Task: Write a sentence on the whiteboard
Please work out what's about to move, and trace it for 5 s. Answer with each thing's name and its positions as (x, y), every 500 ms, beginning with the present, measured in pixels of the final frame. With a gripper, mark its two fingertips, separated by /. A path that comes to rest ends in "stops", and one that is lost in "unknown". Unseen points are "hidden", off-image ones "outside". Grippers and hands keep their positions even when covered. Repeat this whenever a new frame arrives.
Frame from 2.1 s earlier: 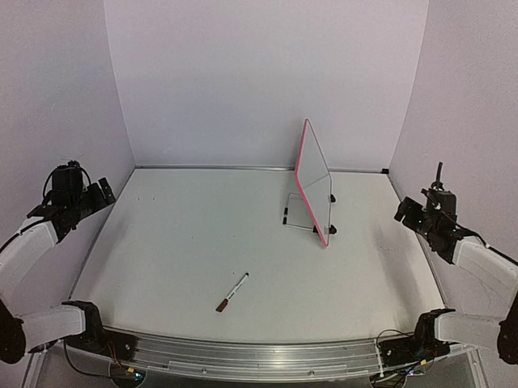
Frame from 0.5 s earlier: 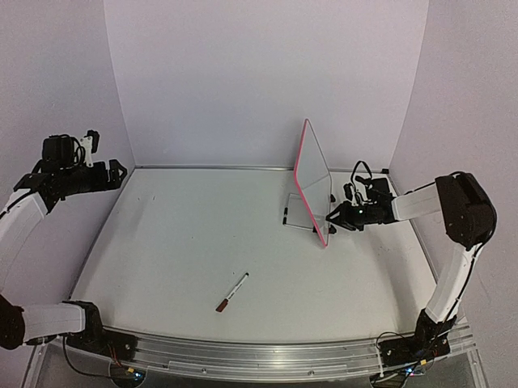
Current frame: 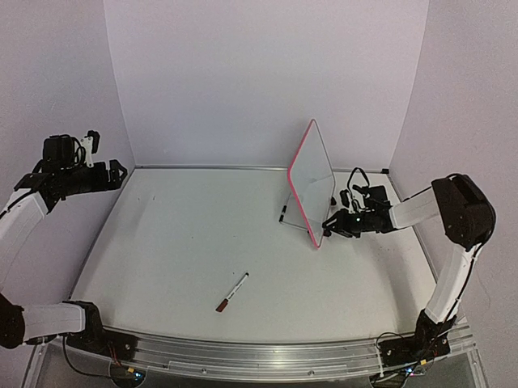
pink-framed whiteboard: (312, 182) (308, 186) (307, 188) (307, 189) (307, 190) (314, 195) (316, 198) stops
left gripper: (126, 173)/(126, 170) (128, 175)/(128, 171) (128, 175)/(128, 172) (129, 175)/(129, 172) (129, 175)/(129, 172) (129, 175)/(129, 172) (134, 180)/(134, 176) (144, 188)/(144, 184) (192, 256)/(194, 250) (215, 303)/(223, 296) (221, 309)/(228, 301)
right gripper: (324, 229)/(323, 224) (311, 238)/(309, 234) (304, 242)/(303, 237) (297, 244)/(296, 239) (290, 245)/(291, 241) (278, 246)/(281, 242) (269, 248)/(274, 244) (263, 251)/(268, 246) (283, 248)/(287, 243) (305, 243)/(308, 239) (310, 242)/(313, 238)

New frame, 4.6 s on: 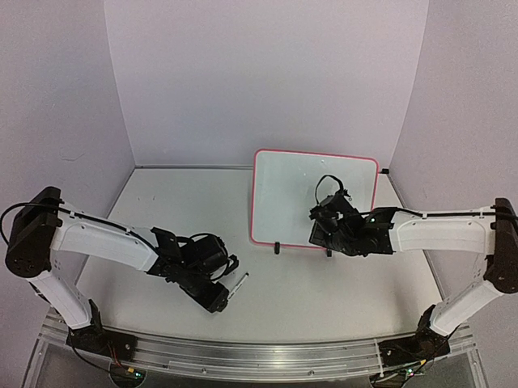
white marker pen: (236, 289) (237, 289) (238, 289) (246, 285) (261, 280) (270, 281) (271, 279) (270, 275) (283, 262) (295, 249) (311, 232)
dark red marker cap: (222, 306) hidden hidden hidden (241, 297) (250, 299) (251, 298) (248, 296) hidden hidden hidden
left gripper: (219, 311)/(227, 303) (222, 309)/(228, 300) (225, 306)/(230, 297) (231, 302)/(235, 294) (242, 301)/(245, 294) (251, 302)/(252, 296) (254, 302)/(254, 295) (256, 305)/(252, 293) (243, 299)/(242, 290) (231, 293)/(232, 286) (216, 286)/(219, 281)
right gripper: (309, 242)/(312, 238) (310, 242)/(313, 238) (311, 242)/(314, 238) (303, 246)/(305, 241) (282, 259)/(280, 254) (270, 280)/(265, 275) (268, 282)/(264, 278) (267, 279)/(264, 275) (281, 265)/(279, 260) (296, 250)/(294, 246) (312, 233)/(310, 229)

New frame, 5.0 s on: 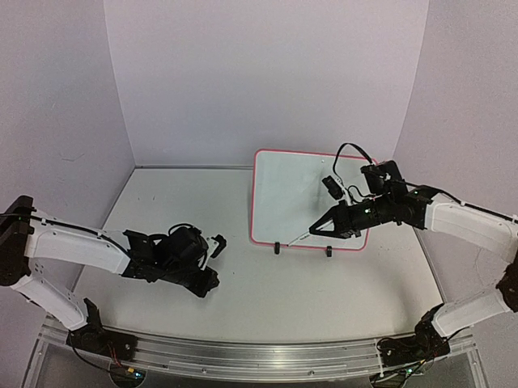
pink-framed whiteboard: (312, 200) (312, 200) (312, 200) (312, 200) (312, 200) (312, 200) (312, 200) (312, 200) (312, 201) (307, 203) (289, 204)
white marker pen: (310, 233) (326, 224) (341, 215) (347, 214) (349, 216) stops
left gripper: (216, 286)/(219, 281) (221, 286)/(224, 281) (226, 286)/(230, 280) (242, 267)/(245, 261) (263, 238)/(265, 233) (278, 245)/(281, 239) (278, 252)/(282, 245) (277, 252)/(282, 247) (275, 252)/(280, 249) (268, 253)/(273, 251) (255, 256)/(260, 254)
right gripper: (311, 234)/(309, 230) (325, 226)/(323, 222) (339, 218)/(338, 214) (344, 216)/(343, 212) (345, 217)/(345, 213) stops

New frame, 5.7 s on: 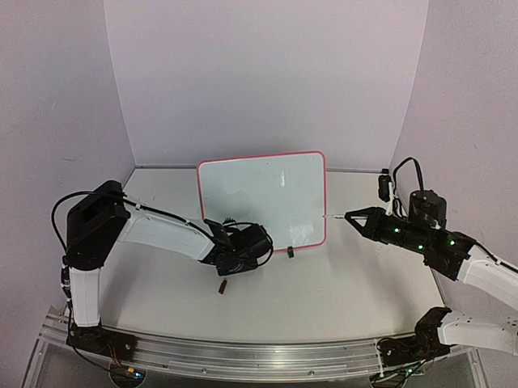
white marker pen: (347, 217) (343, 214) (319, 204) (282, 196) (256, 190) (245, 185) (241, 180) (237, 175) (236, 175) (234, 175) (230, 177)
left gripper: (236, 260)/(240, 259) (257, 256)/(261, 249) (224, 203)/(226, 198) (203, 184)/(203, 179) (205, 188)/(206, 184) (206, 191)/(207, 187) (205, 192)/(206, 188) stops
right gripper: (345, 218)/(346, 214) (341, 215)/(342, 212) (319, 205)/(319, 201) (282, 198)/(282, 193) (256, 192)/(256, 187) (245, 187)/(245, 183) (239, 182)/(239, 178) (234, 178)/(234, 173) (233, 177)/(233, 172) (231, 176)/(231, 172) (226, 179)/(227, 175)

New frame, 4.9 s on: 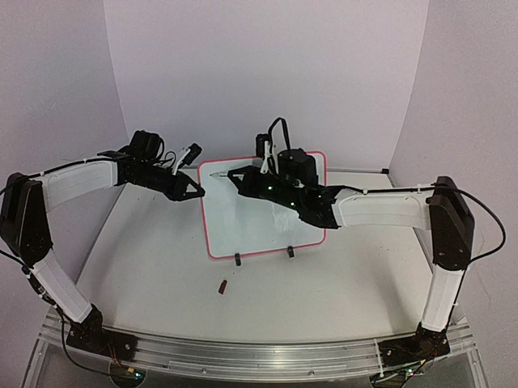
white marker pen: (231, 175) (227, 183) (231, 187) (237, 189) (238, 181) (235, 182) (234, 184) (237, 186) (240, 186) (235, 187) (236, 182)
right gripper: (227, 176)/(228, 172) (223, 186)/(223, 181) (226, 190)/(226, 185) (232, 191)/(232, 187) (234, 182)/(234, 177) (231, 185)/(231, 180) (230, 187)/(230, 182) (232, 188)/(232, 183) (235, 188)/(235, 183) (230, 189)/(230, 184) (232, 185)/(232, 180)

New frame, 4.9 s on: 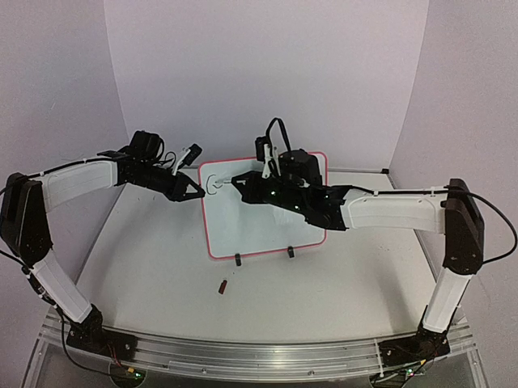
white marker pen: (236, 181) (236, 186) (234, 192) (235, 193) (243, 184) (246, 182) (244, 185) (245, 189) (248, 188) (249, 185) (250, 182)
right gripper: (231, 183)/(231, 179) (232, 188)/(232, 183) (230, 193)/(230, 189) (231, 195)/(231, 190) (239, 186)/(239, 181) (242, 184)/(242, 179) (240, 187)/(240, 182) (240, 191)/(240, 186) (242, 189)/(242, 185) (244, 186)/(244, 181) (245, 183)/(245, 178)

